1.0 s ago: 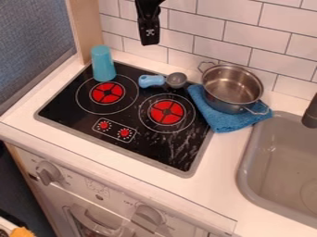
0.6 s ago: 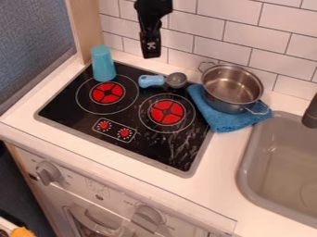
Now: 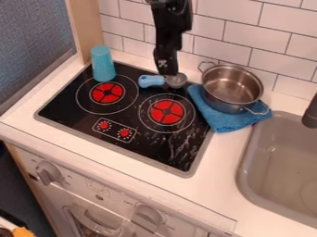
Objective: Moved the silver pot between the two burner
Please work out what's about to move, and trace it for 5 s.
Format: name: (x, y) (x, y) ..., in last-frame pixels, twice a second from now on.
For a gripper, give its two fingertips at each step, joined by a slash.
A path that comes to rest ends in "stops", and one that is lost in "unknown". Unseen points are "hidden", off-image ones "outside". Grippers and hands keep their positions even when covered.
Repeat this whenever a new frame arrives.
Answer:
silver pot: (232, 89) (232, 89) (232, 89) (232, 89) (235, 89) (235, 87) (233, 86) (199, 90) (166, 95) (147, 98) (146, 102)
black robot gripper: (169, 75)/(171, 70) (179, 90)/(189, 84) (199, 97)/(212, 88) (199, 102)/(216, 91) (209, 101)/(214, 96) (214, 101)/(219, 96) (215, 97)/(220, 93) (182, 106)/(187, 101) (149, 115)/(153, 110) (135, 122)/(138, 116) (138, 128)/(141, 121)

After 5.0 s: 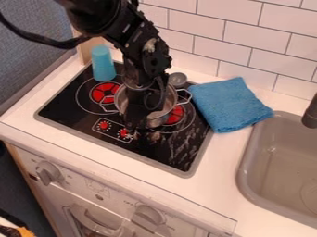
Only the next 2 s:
black robot gripper: (138, 128)/(141, 121) (135, 135)/(143, 113) (141, 127)/(148, 106) (162, 93)/(164, 83) (172, 74)/(173, 69)

